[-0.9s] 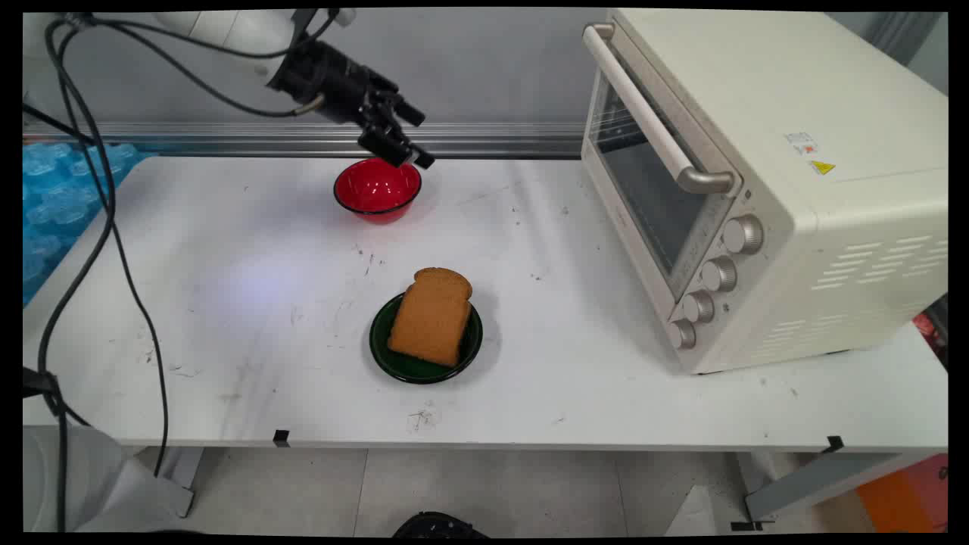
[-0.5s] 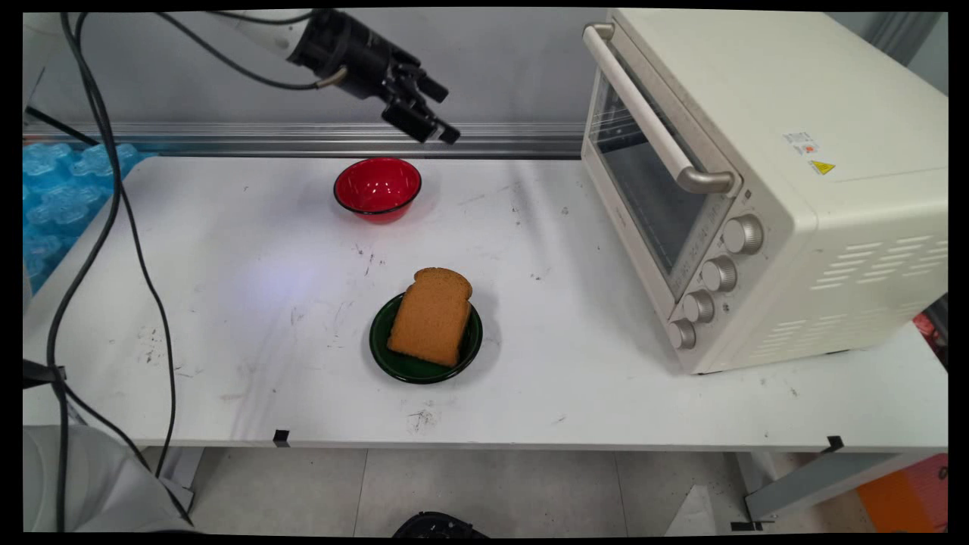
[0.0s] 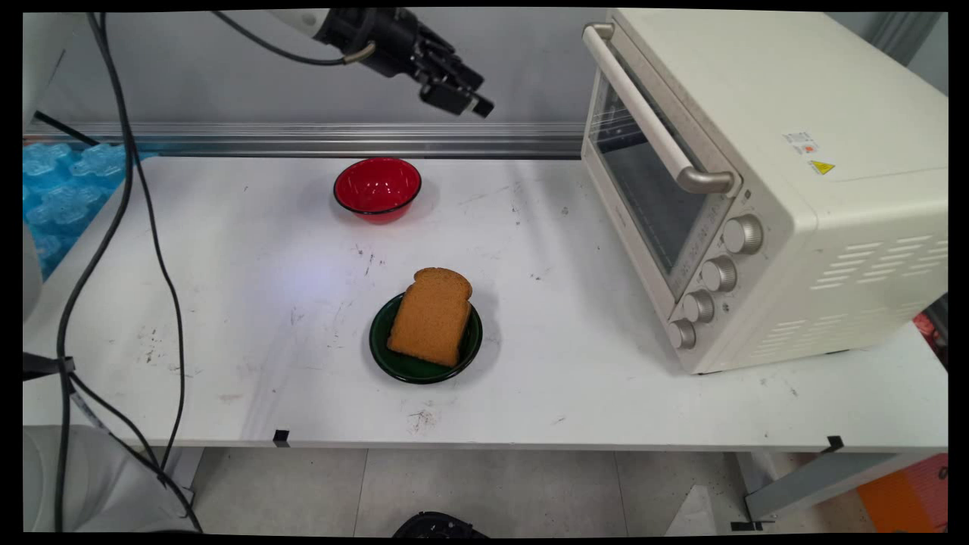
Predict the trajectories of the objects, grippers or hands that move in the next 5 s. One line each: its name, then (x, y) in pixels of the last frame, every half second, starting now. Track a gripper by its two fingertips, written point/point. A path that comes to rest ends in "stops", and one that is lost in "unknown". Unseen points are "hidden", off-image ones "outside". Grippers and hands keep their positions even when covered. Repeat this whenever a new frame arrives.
toaster oven glass door with handle: (648, 163) (648, 163) (648, 163) (648, 163) (648, 163) (648, 163) (646, 164) (641, 165) (632, 167) (618, 173) (604, 178)
black robot gripper: (489, 111)/(480, 82) (517, 84)/(493, 55) (554, 73)/(528, 43) (596, 64)/(569, 35) (630, 66)/(605, 39) (648, 79)/(627, 55) (653, 91)/(636, 72) (645, 98)/(629, 79) (631, 109)/(616, 91) (606, 126)/(594, 109) (582, 144)/(571, 127)

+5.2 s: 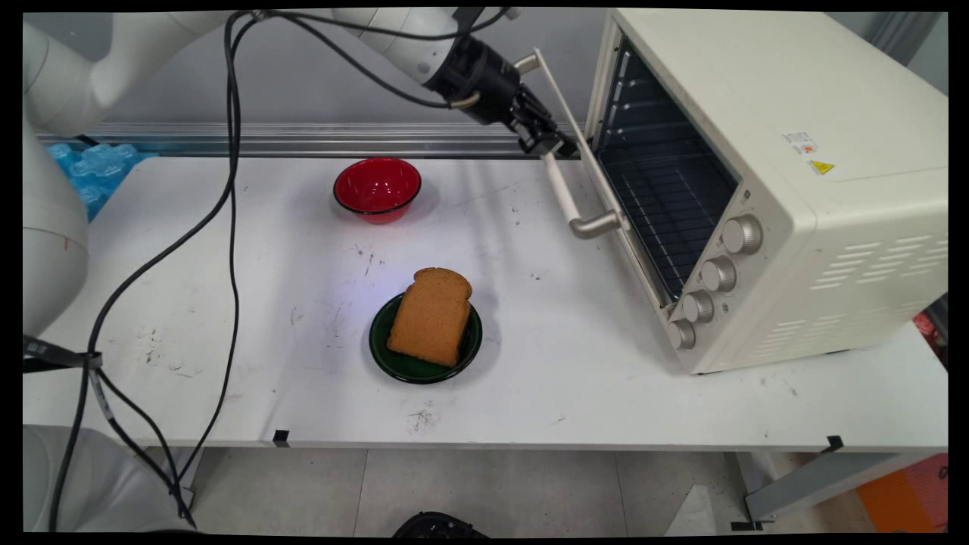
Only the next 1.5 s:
toaster oven glass door with handle: (598, 180) (582, 192) (570, 203) (562, 210)
black robot gripper: (572, 151)/(562, 135) (546, 169)/(536, 151) (521, 185)/(513, 167) (504, 198)/(497, 183)

